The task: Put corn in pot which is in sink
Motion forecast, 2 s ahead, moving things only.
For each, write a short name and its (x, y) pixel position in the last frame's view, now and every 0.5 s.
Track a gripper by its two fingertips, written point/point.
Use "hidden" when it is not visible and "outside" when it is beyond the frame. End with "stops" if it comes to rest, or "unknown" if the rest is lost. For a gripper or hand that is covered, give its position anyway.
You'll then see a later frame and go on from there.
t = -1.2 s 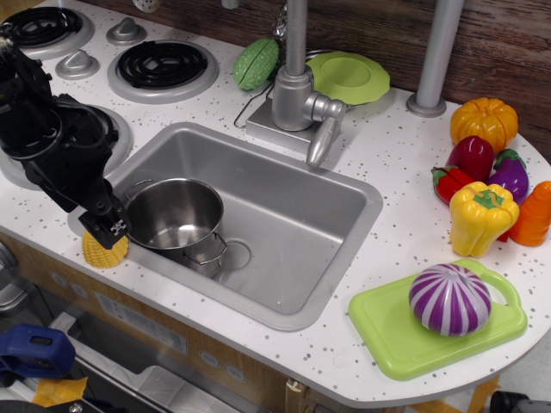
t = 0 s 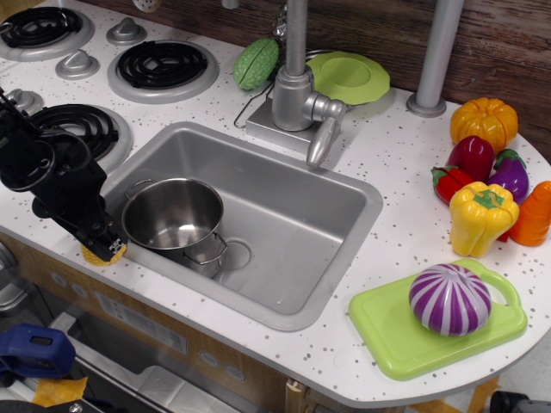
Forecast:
yellow corn piece: (103, 243) (106, 234) (116, 199) (153, 200) (182, 237)
black robot gripper: (112, 256)/(96, 238) (114, 247)/(101, 232) (127, 212)/(114, 198) (156, 201)/(140, 186) (160, 205)/(136, 185)

